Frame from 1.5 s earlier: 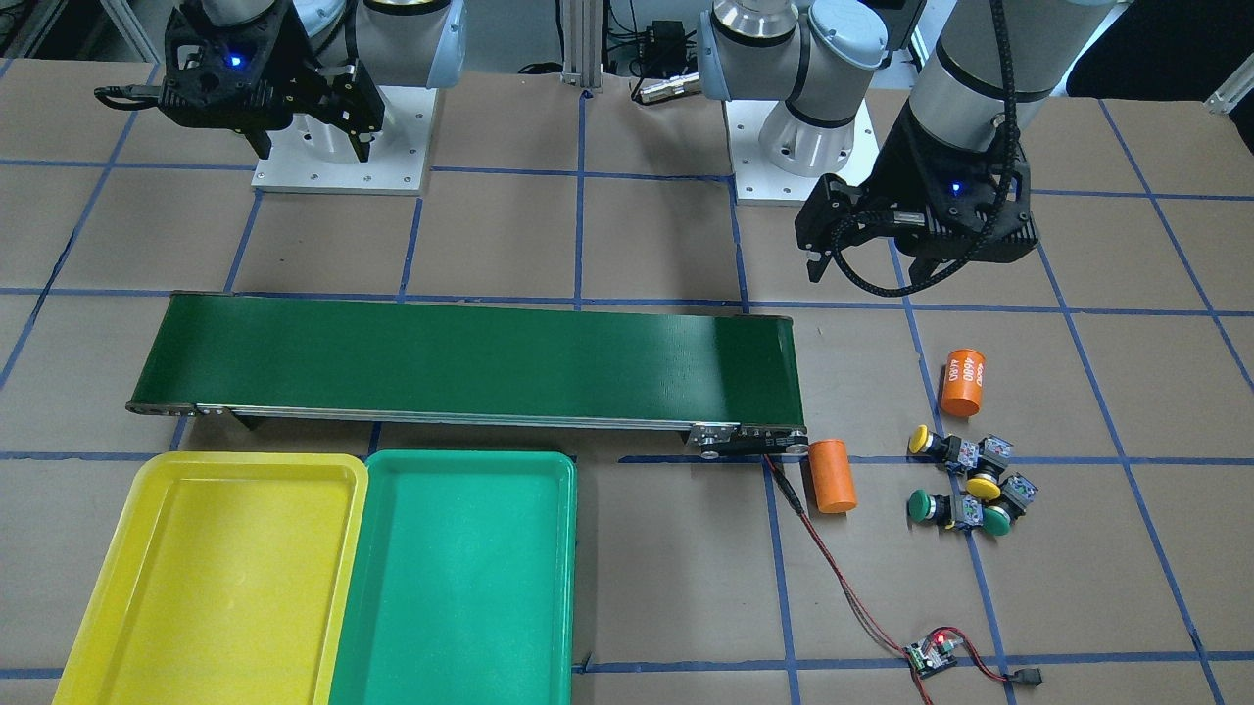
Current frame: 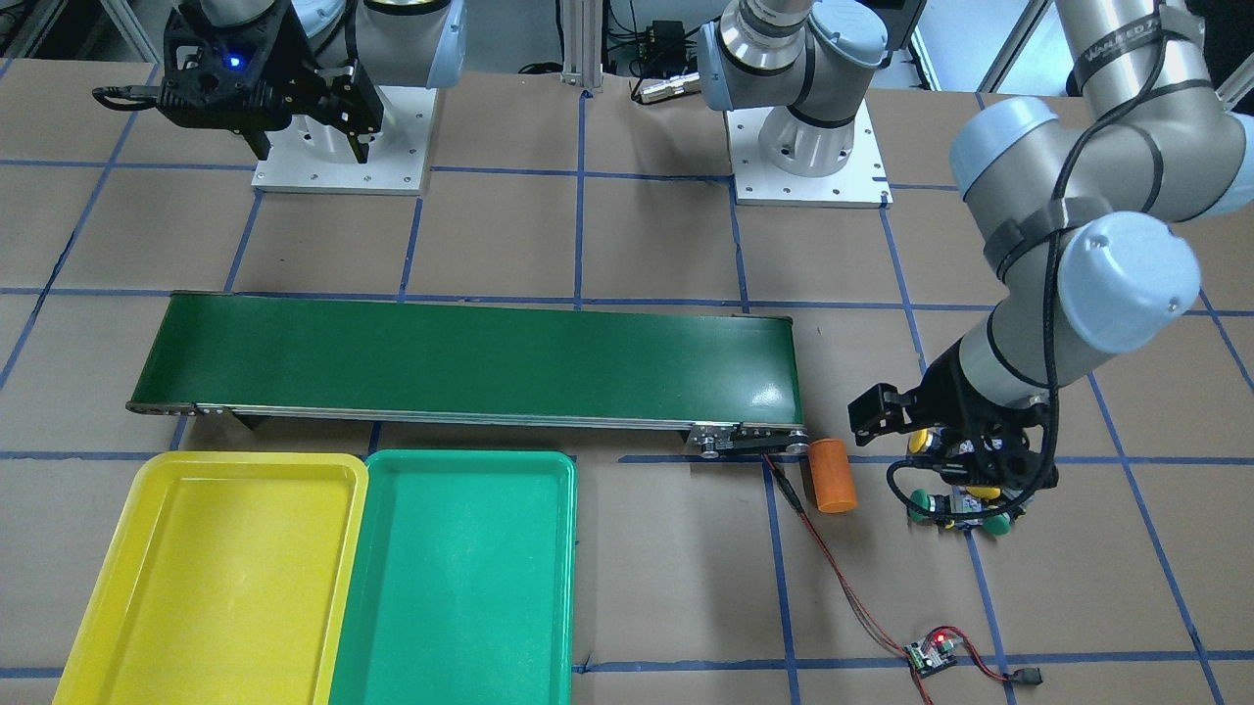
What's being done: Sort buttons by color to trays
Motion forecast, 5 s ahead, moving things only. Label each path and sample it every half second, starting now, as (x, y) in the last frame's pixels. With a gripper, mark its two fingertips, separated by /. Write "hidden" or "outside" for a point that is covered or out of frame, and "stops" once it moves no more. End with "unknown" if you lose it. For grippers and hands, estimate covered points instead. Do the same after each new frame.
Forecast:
plain orange cylinder: (831, 476) (836, 476) (840, 476) (844, 444) (827, 403) (779, 393) (748, 381) (733, 367) (717, 364) (700, 364) (684, 364)
robot's left gripper: (939, 437)/(861, 434) (889, 470)/(821, 467) (863, 486)/(808, 483) (860, 470)/(824, 467) (821, 395)/(783, 392) (787, 390)/(750, 379) (758, 384)/(734, 356) (723, 382)/(709, 350) (722, 380)/(702, 332) (788, 378)/(752, 318) (959, 389)/(898, 344)

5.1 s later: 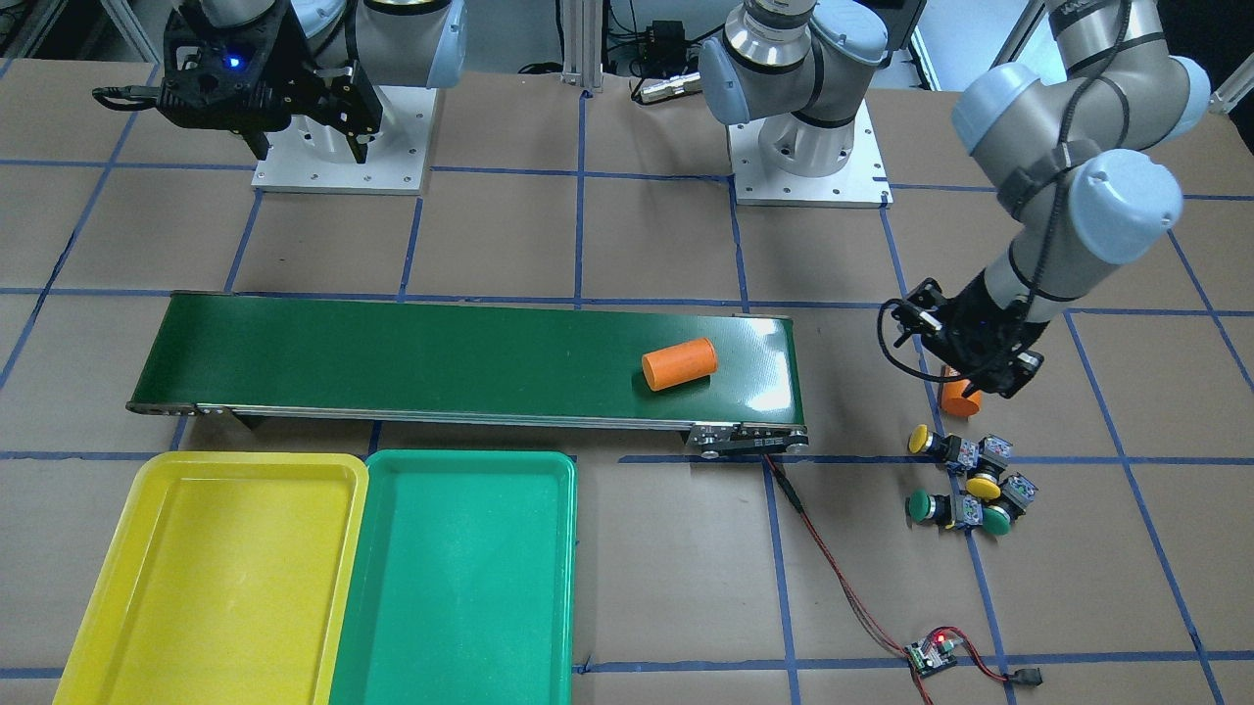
plain orange cylinder: (680, 364) (662, 364) (644, 363) (627, 362) (610, 361) (594, 361) (579, 360) (563, 360) (545, 358) (527, 357) (511, 356)
orange cylinder with white print: (962, 382) (964, 385) (966, 388) (948, 386) (865, 369) (782, 353) (751, 346) (735, 349) (717, 356) (701, 356) (685, 355)
robot's left gripper: (979, 389)/(917, 347) (991, 389)/(932, 363) (985, 402)/(929, 379) (982, 398)/(949, 386) (931, 397)/(897, 376) (785, 376)/(762, 346) (741, 360)/(731, 328) (740, 383)/(723, 337) (845, 442)/(800, 381) (960, 541)/(922, 465) (954, 536)/(923, 468)

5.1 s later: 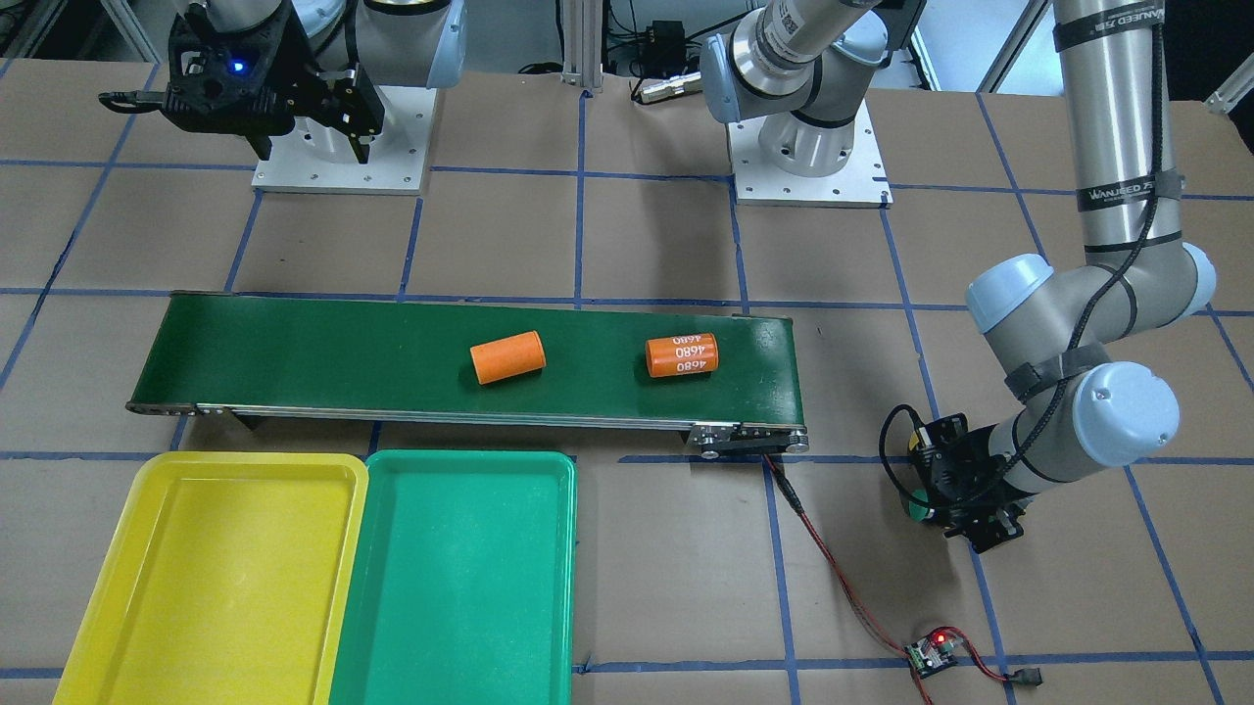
plain orange cylinder: (507, 356) (492, 356) (476, 356) (460, 356) (443, 355) (424, 354) (402, 354) (384, 354) (367, 353) (349, 352) (330, 351)
orange cylinder with white print: (682, 354) (666, 354) (651, 354) (636, 354) (620, 354) (602, 354) (580, 352) (563, 352) (545, 351) (527, 351) (509, 351)
green push button: (944, 509) (942, 512) (920, 499) (862, 459) (803, 418) (762, 390) hidden hidden hidden (688, 364) (671, 363)
robot's left gripper: (949, 530)/(918, 464) (953, 542)/(930, 493) (908, 491)/(894, 461) (839, 418)/(813, 398) (788, 382)/(757, 377) (754, 374)/(725, 372) (749, 362)/(721, 359) (742, 365)/(712, 362) (788, 374)/(717, 370) (808, 378)/(736, 376) (811, 379)/(739, 377)

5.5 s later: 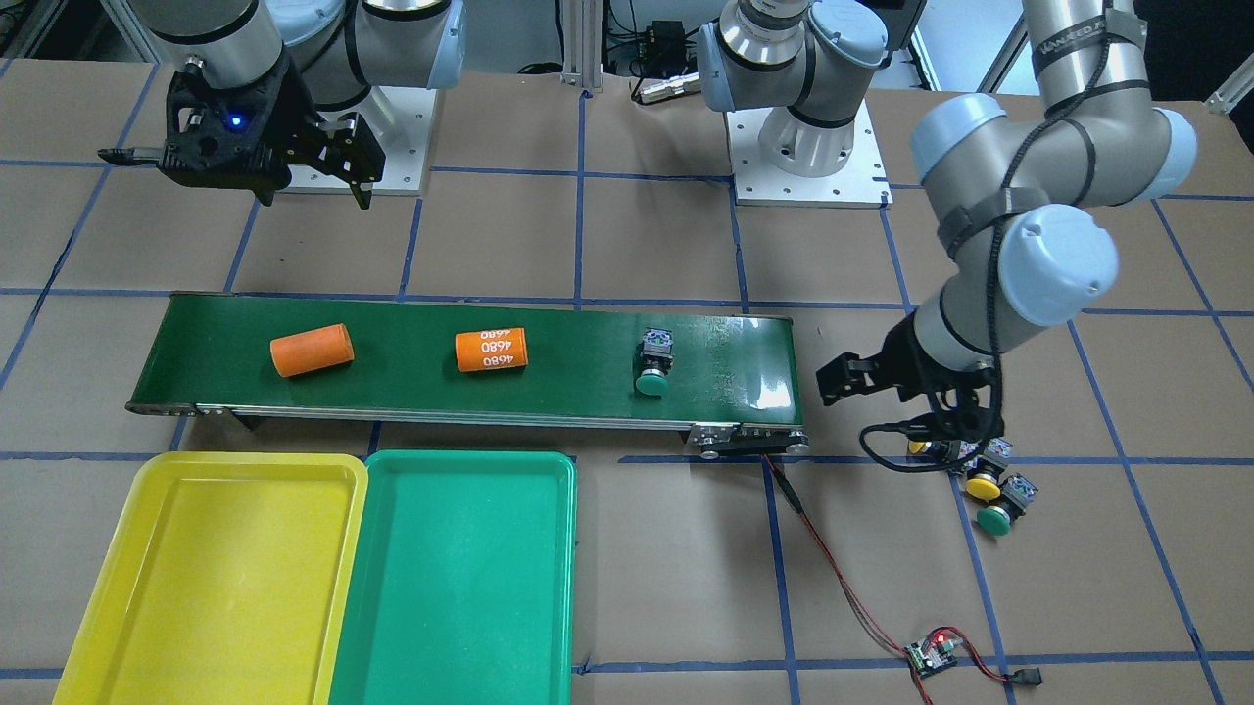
plain orange cylinder: (311, 351) (293, 350) (274, 349) (257, 348) (242, 347) (222, 347) (204, 346) (187, 345) (165, 350) (129, 369) (92, 389)
orange cylinder with white print: (490, 351) (472, 350) (454, 349) (437, 348) (423, 346) (404, 345) (386, 345) (369, 345) (352, 344) (334, 343) (316, 342)
green push button: (652, 362) (635, 362) (618, 361) (602, 360) (587, 360) (568, 359) (550, 358) (533, 357) (516, 356) (499, 356) (482, 356)
yellow push button: (943, 446) (943, 446) (943, 446) (943, 446) (942, 444) (940, 424) (938, 413) hidden hidden hidden hidden
robot's left gripper: (903, 394)/(835, 399) (1022, 402)/(971, 430) (1006, 396)/(973, 441) (970, 412)/(941, 455) (955, 433)/(928, 467) (956, 440)/(936, 458) (882, 398)/(854, 408) (765, 367)/(734, 364) (744, 351)/(709, 344) (784, 371)/(712, 360) (928, 402)/(859, 410)
robot's right gripper: (364, 205)/(275, 202) (362, 215)/(273, 213) (359, 220)/(270, 217) (362, 223)/(274, 220) (362, 239)/(275, 235) (368, 253)/(281, 250) (373, 277)/(288, 274) (377, 286)/(293, 283) (375, 295)/(291, 291) (381, 309)/(299, 302) (435, 334)/(357, 325)

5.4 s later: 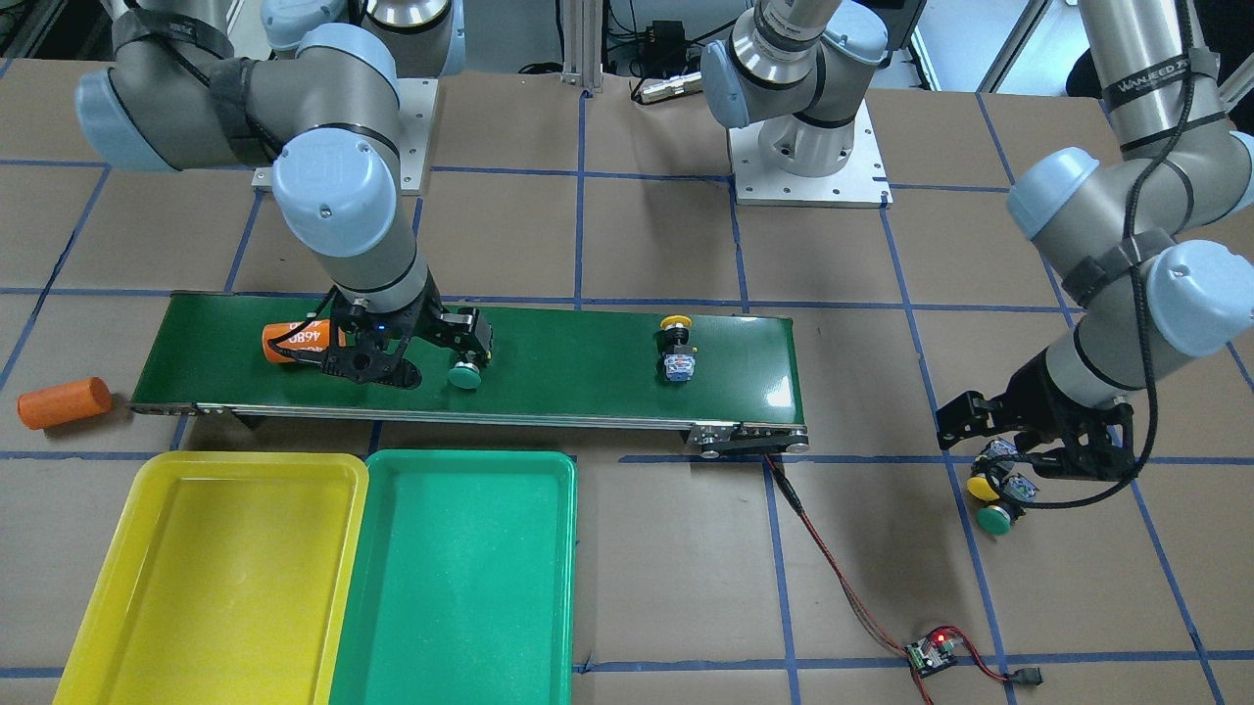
plain orange cylinder: (65, 403) (64, 406) (63, 409) (63, 411) (63, 411) (63, 411) (63, 411) (63, 411) (62, 414) (60, 418) (57, 431)
orange cylinder with white print: (302, 341) (284, 340) (267, 339) (249, 339) (232, 339) hidden hidden (169, 335) (148, 344) (110, 360) (86, 360)
green push button: (468, 356) (454, 359) (440, 362) (426, 364) (433, 465) (438, 522) (441, 543) stops
yellow push button: (676, 349) (659, 348) (642, 347) (626, 347) (610, 347) (594, 346) (577, 345) (562, 345) (544, 344) (526, 343) (508, 342)
yellow push button: (990, 468) (990, 467) (991, 465) (991, 464) (922, 411) (841, 380) (755, 367) (720, 362) (696, 360) (678, 360) (661, 360)
robot's left gripper: (1004, 442)/(934, 440) (1041, 487)/(972, 468) (1028, 476)/(964, 455) (998, 462)/(967, 449) (942, 413)/(913, 393) (854, 397)/(830, 371) (763, 390)/(753, 360) (731, 370)/(720, 329) (775, 387)/(752, 328) (912, 420)/(861, 363) (1009, 437)/(950, 389)
robot's right gripper: (464, 354)/(389, 341) (478, 367)/(407, 354) (467, 368)/(414, 358) (444, 373)/(418, 367) (444, 465)/(415, 460) (454, 538)/(426, 533) (465, 542)/(405, 531) (427, 507)/(345, 489) (393, 408)/(309, 392) (399, 345)/(316, 330) (422, 333)/(342, 320)

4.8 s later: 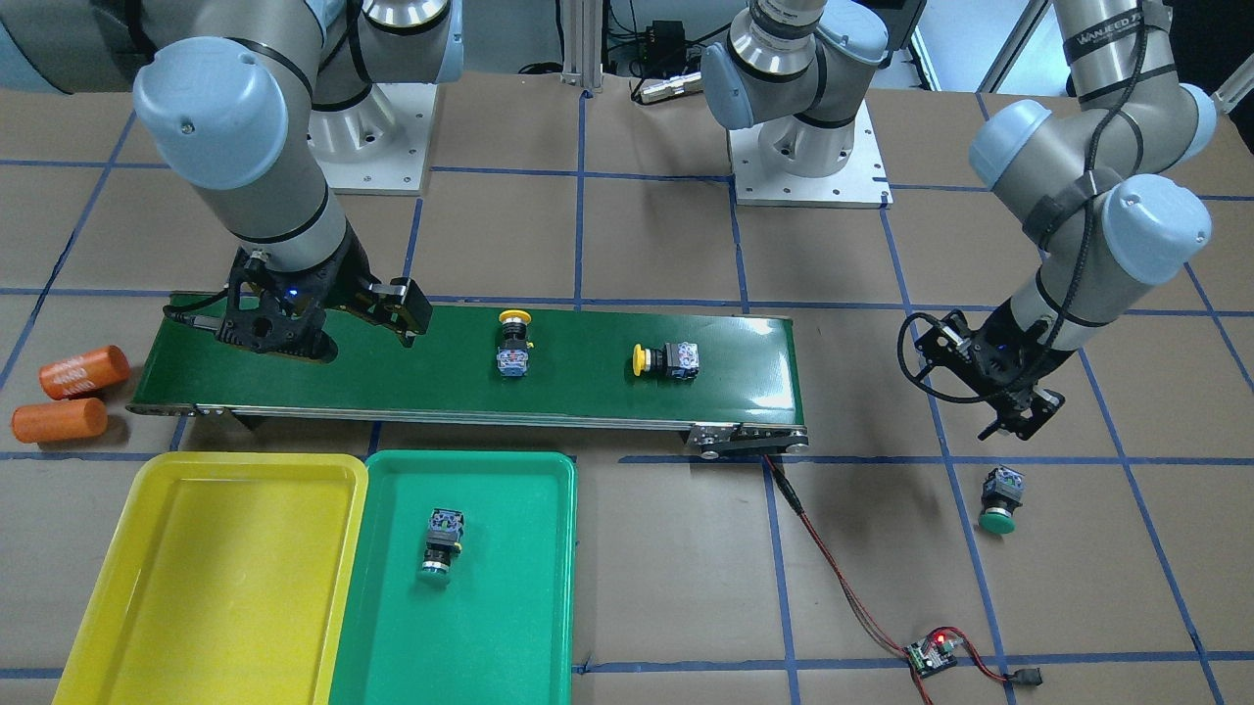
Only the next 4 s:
plain orange cylinder: (59, 421) (53, 450) (46, 479) (43, 495) stops
orange cylinder with white print: (84, 370) (88, 340) (92, 310) (95, 295) (96, 293) (96, 292) (96, 292) (96, 292) hidden
yellow push button: (513, 343) (497, 342) (480, 341) (460, 344) (435, 350) (388, 400) (323, 480) (258, 561) (247, 576)
yellow push button: (666, 360) (650, 360) (633, 359) (615, 358) (596, 358) (579, 358) (563, 357) (548, 357) (530, 355)
green push button: (1001, 499) (1001, 499) (1001, 499) (1003, 501) (1006, 504) (953, 477) (860, 429) (767, 381) (704, 350)
robot's left gripper: (979, 431)/(921, 380) (1063, 465)/(995, 424) (1043, 517)/(976, 475) (1033, 521)/(969, 482) (1028, 517)/(978, 488) (1001, 508)/(971, 489) (920, 487)/(890, 461) (778, 404)/(762, 375) (701, 362)/(696, 333)
robot's right gripper: (410, 337)/(328, 323) (458, 336)/(381, 323) (488, 352)/(415, 341) (492, 361)/(424, 349) (461, 361)/(430, 355) (378, 409)/(344, 403) (284, 541)/(247, 537) (256, 597)/(207, 592) (269, 543)/(186, 523)

